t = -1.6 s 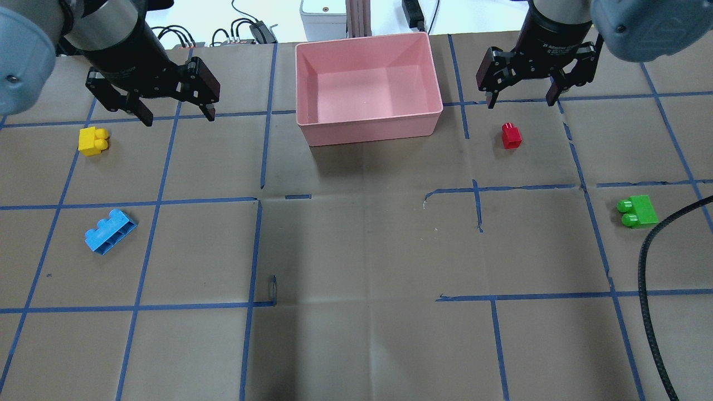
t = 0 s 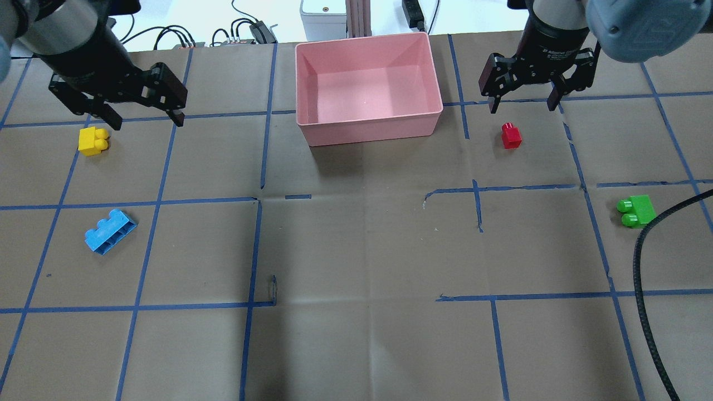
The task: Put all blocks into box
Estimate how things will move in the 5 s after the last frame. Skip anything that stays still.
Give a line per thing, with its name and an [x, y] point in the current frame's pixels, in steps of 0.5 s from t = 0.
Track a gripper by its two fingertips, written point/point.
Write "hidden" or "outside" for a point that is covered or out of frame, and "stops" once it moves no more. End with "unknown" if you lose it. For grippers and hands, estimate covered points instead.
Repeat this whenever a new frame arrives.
blue block: [110, 231] [110, 231] [110, 231] [110, 231] [110, 231] [110, 231] [110, 231] [110, 231] [110, 231] [104, 224] [96, 215]
robot's left gripper: [121, 126]/[178, 122] [11, 150]/[61, 153] outside/[28, 198] [30, 175]/[42, 206] [71, 179]/[83, 210] [96, 193]/[108, 220] [110, 207]/[123, 234] [109, 216]/[122, 242] [109, 219]/[119, 239] [109, 219]/[114, 229] [105, 217]/[107, 221]
robot's right gripper: [494, 110]/[547, 108] [546, 107]/[600, 106] [633, 112]/[687, 108] [666, 130]/outside [654, 171]/[696, 168] [634, 207]/[674, 203] [634, 217]/[672, 211] [630, 218]/[669, 211] [626, 218]/[665, 211] [623, 219]/[661, 212] [623, 219]/[658, 213]

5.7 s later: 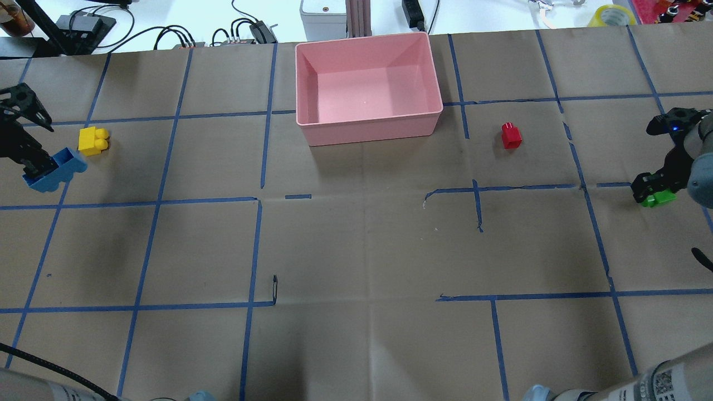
blue block: [57, 169] [90, 99] [163, 90] [238, 83] [313, 76] [345, 100] [350, 105] stops
green block: [655, 194] [652, 138] [574, 110] [493, 83] [412, 56] [403, 101] [403, 110] stops
robot's left gripper: [62, 168]/[63, 171] [90, 102]/[92, 104] [195, 68]/[198, 68] [290, 65]/[293, 64] [315, 74]/[318, 73] [307, 71]/[333, 59] [270, 59]/[309, 44] [158, 67]/[202, 65] [59, 101]/[103, 100] [4, 133]/[46, 128] [7, 133]/[47, 125]
robot's right gripper: [638, 199]/[666, 193] [634, 146]/[661, 142] [536, 106]/[557, 101] [431, 76]/[449, 66] [391, 62]/[410, 52] [386, 59]/[416, 44] [433, 56]/[464, 44] [512, 84]/[547, 71] [519, 97]/[557, 89] [506, 128]/[545, 126] [500, 143]/[538, 140]

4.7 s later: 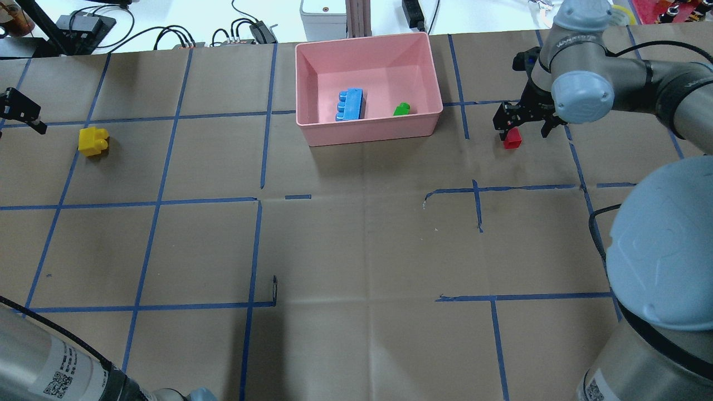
red block: [511, 136] [511, 136] [510, 136] [511, 128] [501, 99] [441, 61] [372, 61] [347, 84] stops
yellow block: [94, 140] [94, 140] [94, 140] [94, 140] [94, 140] [92, 141] [89, 141] [74, 123] [95, 88] [181, 56] [280, 59]
robot's left gripper: [2, 137]/[43, 131] [11, 129]/[50, 120] [45, 126]/[81, 116] [69, 143]/[103, 131] [77, 149]/[109, 138] [78, 148]/[110, 138] [85, 148]/[106, 141] [70, 135]/[92, 129] [62, 86]/[90, 84] [157, 56]/[186, 54] [278, 63]/[305, 58]
robot's right gripper: [503, 138]/[541, 136] [500, 141]/[537, 139] [497, 144]/[530, 142] [496, 146]/[509, 146] [497, 113]/[512, 113] [429, 62]/[443, 63] [358, 50]/[371, 50] [342, 51]/[371, 52] [377, 54]/[413, 56] [442, 61]/[483, 55] [466, 59]/[518, 49]

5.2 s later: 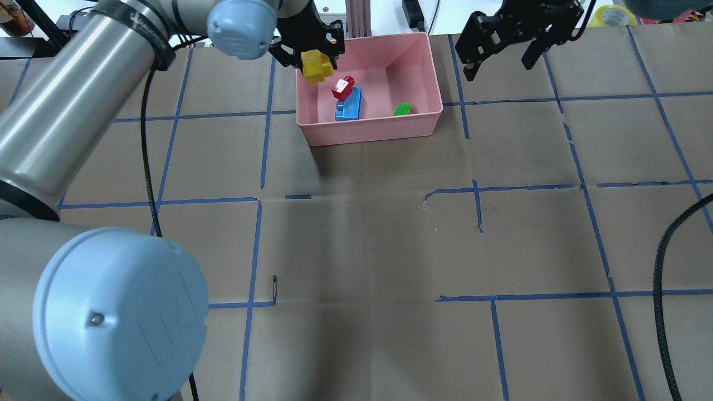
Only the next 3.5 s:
yellow block: [316, 66] [338, 79] [333, 97] [328, 116] stops
robot's left gripper: [305, 71]/[331, 65] [326, 82]/[353, 76] [308, 81]/[347, 71] [257, 99]/[304, 89] [184, 126]/[237, 121] [153, 123]/[210, 123] stops
robot's right gripper: [469, 76]/[522, 67] [474, 113]/[532, 112] [474, 146]/[531, 146] [476, 149]/[533, 149] [492, 144]/[552, 142] stops

